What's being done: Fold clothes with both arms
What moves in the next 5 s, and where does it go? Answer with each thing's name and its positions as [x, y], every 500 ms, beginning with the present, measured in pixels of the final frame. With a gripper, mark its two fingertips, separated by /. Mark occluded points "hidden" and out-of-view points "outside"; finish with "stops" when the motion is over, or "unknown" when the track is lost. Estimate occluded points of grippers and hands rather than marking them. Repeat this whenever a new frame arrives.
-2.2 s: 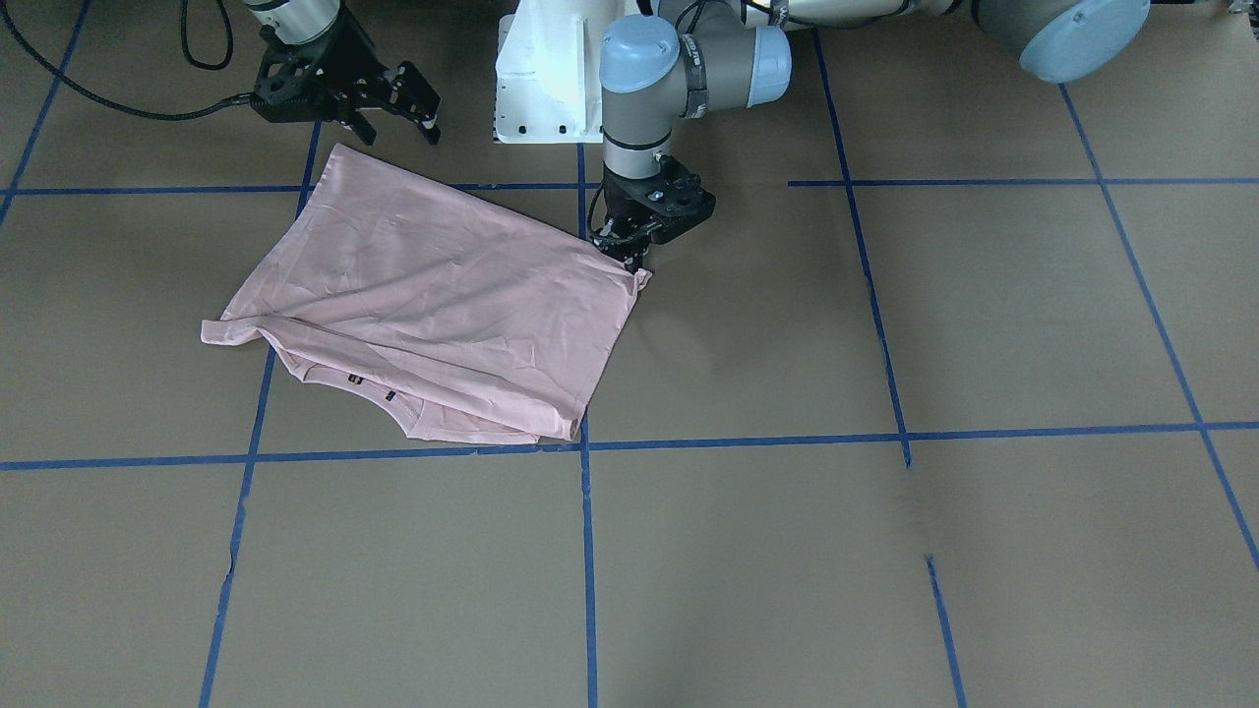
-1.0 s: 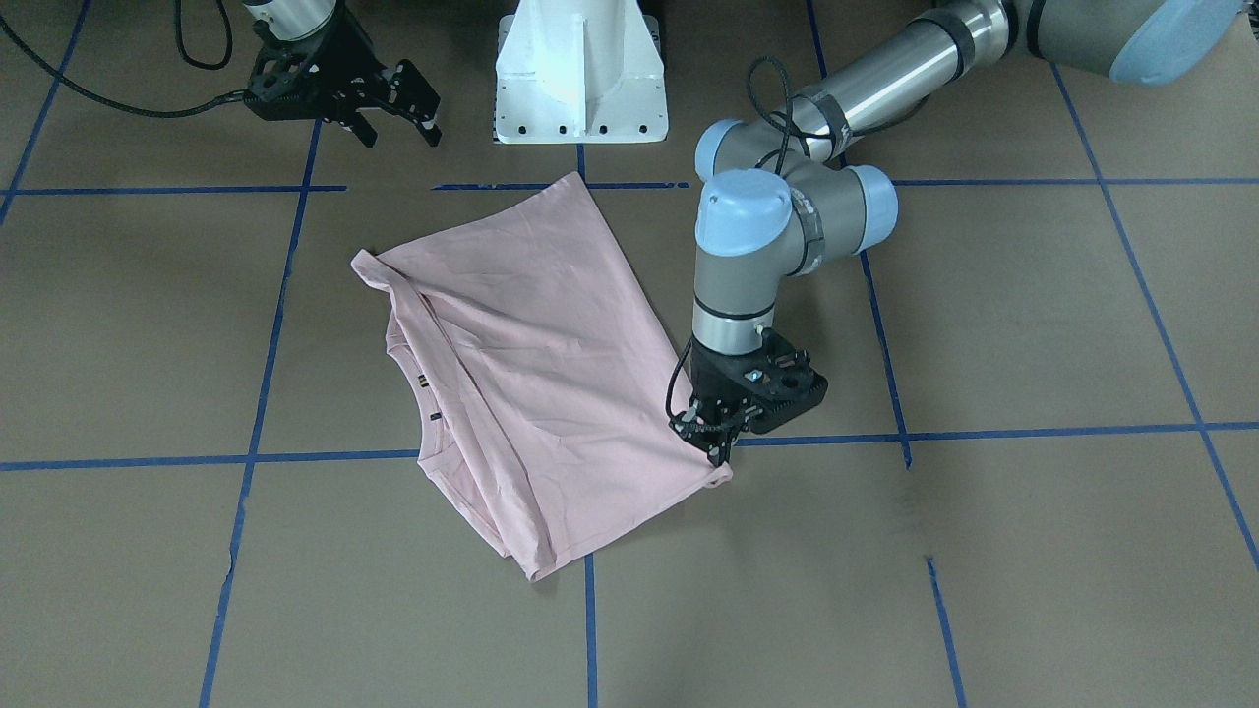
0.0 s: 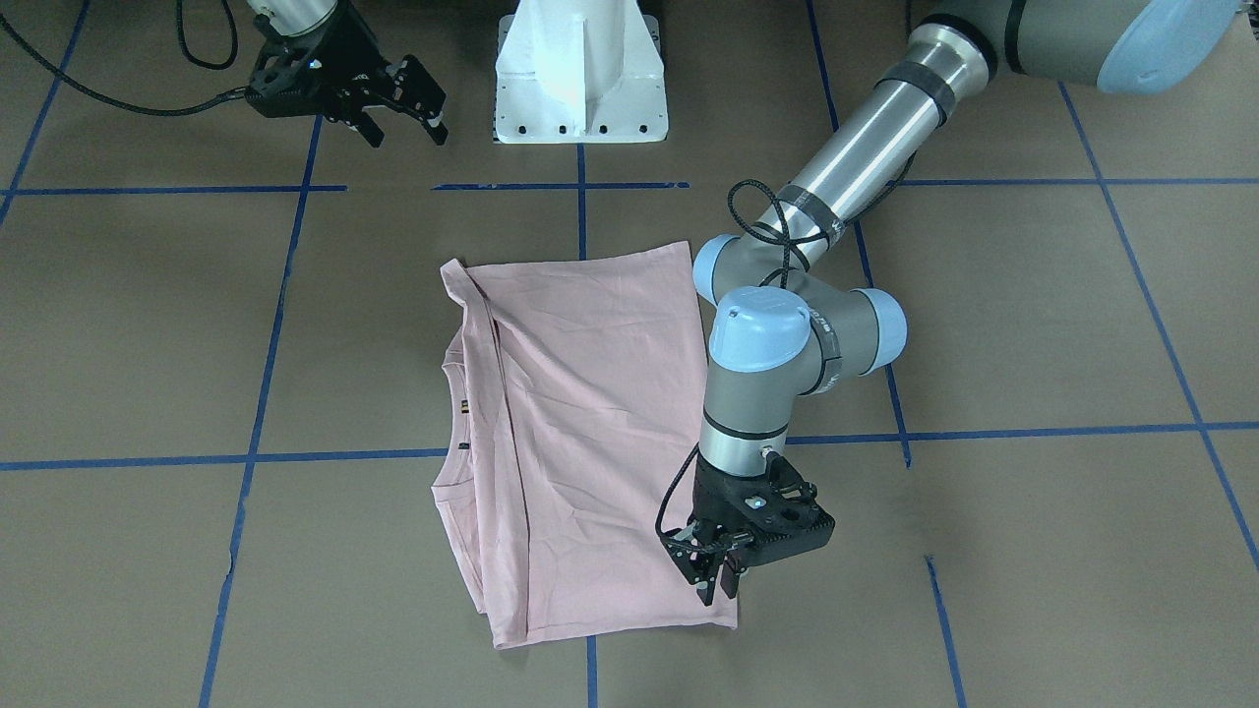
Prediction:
robot's left gripper: [719, 596]/[710, 599] [744, 562]/[673, 577] [756, 434]/[686, 453] [717, 304]/[665, 335] [700, 261]/[656, 295] [699, 242]/[657, 277] [697, 235]/[655, 270] [699, 232]/[658, 267] [684, 244]/[667, 259] [667, 239]/[666, 240] [663, 235]/[662, 235]
robot's right gripper: [443, 141]/[383, 144] [437, 168]/[378, 167] [427, 196]/[366, 193] [424, 215]/[363, 212] [430, 216]/[368, 213] [437, 217]/[375, 215] [437, 217]/[375, 215] [437, 217]/[375, 215] [437, 217]/[375, 215] [436, 217]/[375, 214] [456, 228]/[395, 216]

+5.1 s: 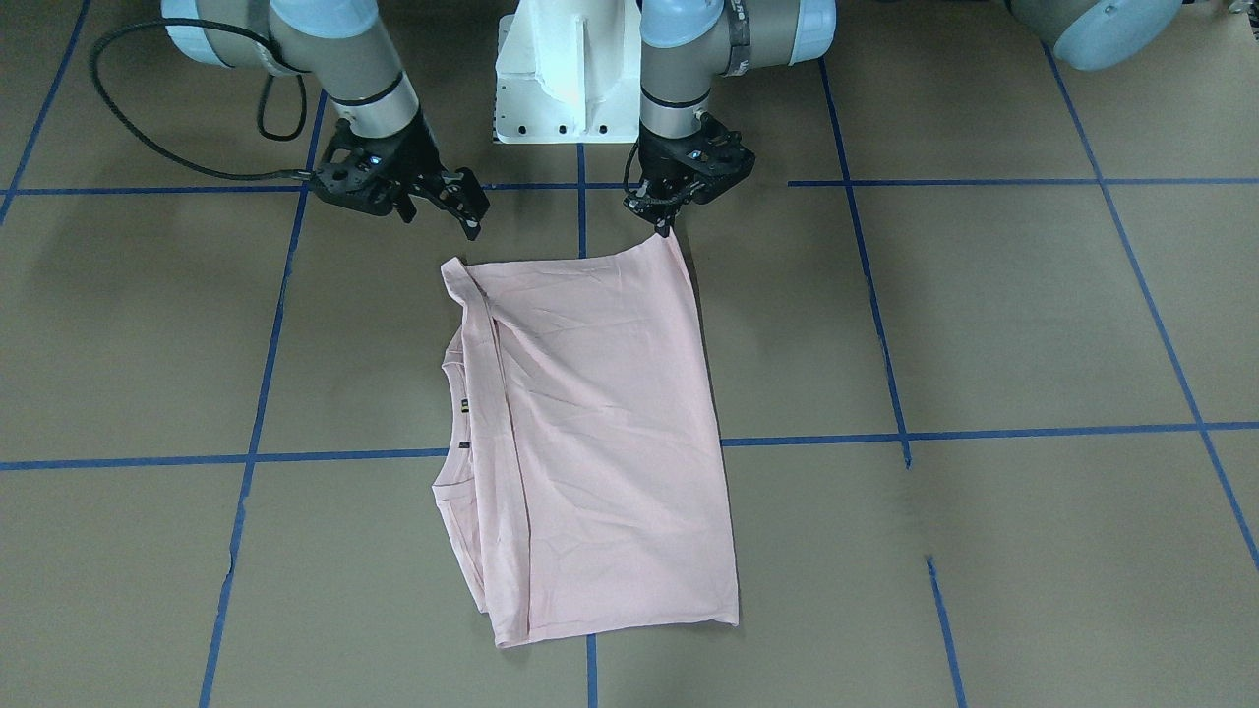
pink shirt: [588, 444] [588, 444] [588, 444] [588, 444] [589, 443] [590, 442] [590, 439] [586, 429] [585, 384] [584, 345] [584, 334]
robot's left gripper: [663, 235]/[662, 235] [662, 234]/[660, 235] [661, 234]/[659, 234] [659, 233]/[658, 234] [659, 233]/[658, 234] [658, 233]/[657, 233] [658, 232]/[657, 233] [657, 232]/[656, 232] [651, 218]/[650, 218] [661, 147]/[660, 148] [655, 123]/[654, 124]
robot's right gripper: [475, 237]/[416, 221] [513, 274]/[456, 253] [532, 292]/[476, 270] [526, 300]/[470, 276] [522, 302]/[467, 277] [519, 302]/[469, 279] [507, 298]/[482, 287] [501, 289]/[499, 288] [509, 264]/[507, 263] [513, 195]/[511, 194] [518, 176]/[516, 176]

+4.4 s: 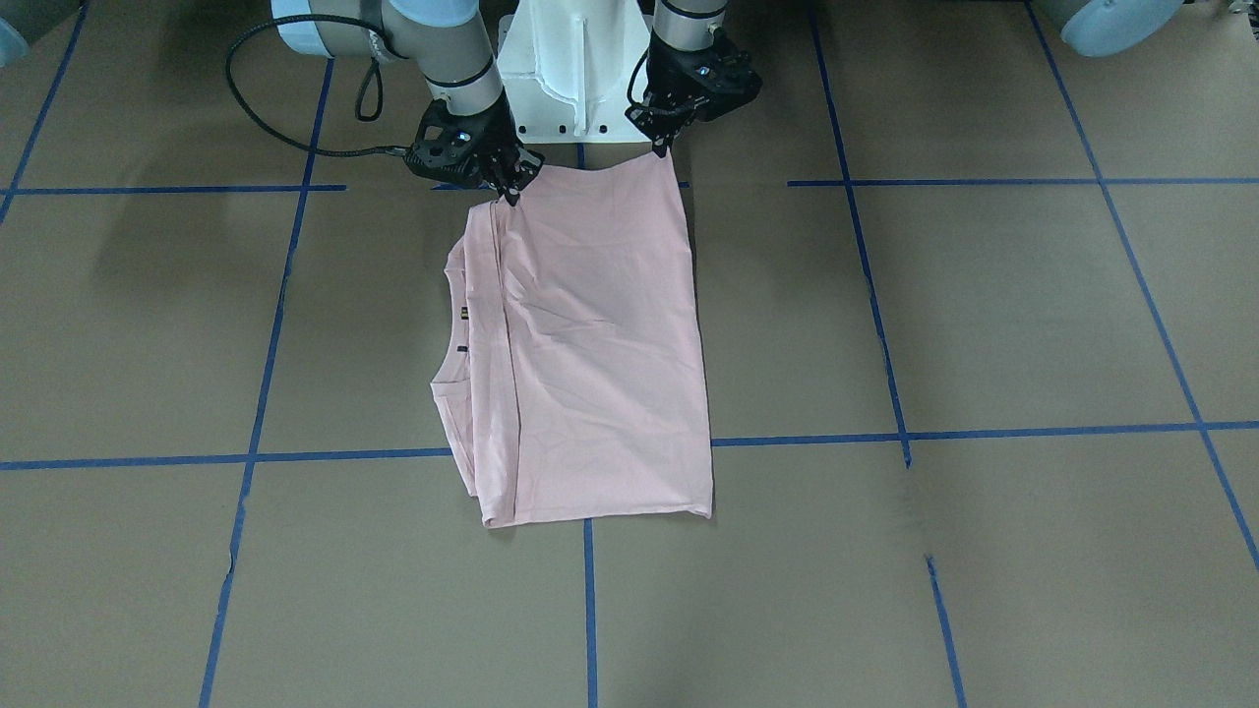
pink shirt: [584, 346] [584, 336] [584, 328] [584, 354] [584, 380] [584, 391] stops
robot's left gripper: [659, 157]/[658, 158] [655, 119]/[654, 120] [669, 183]/[667, 183] [671, 223]/[670, 224] [686, 360]/[683, 362] [772, 477]/[737, 502] [802, 466]/[747, 500] [961, 439]/[893, 462] [1256, 383]/[1151, 384] outside outside
robot's right gripper: [514, 205]/[512, 204] [517, 173]/[516, 173] [511, 216]/[509, 215] [521, 262]/[520, 261] [538, 371]/[535, 370] [511, 515]/[470, 496] [458, 560]/[386, 526] [209, 537]/[108, 519] outside outside outside

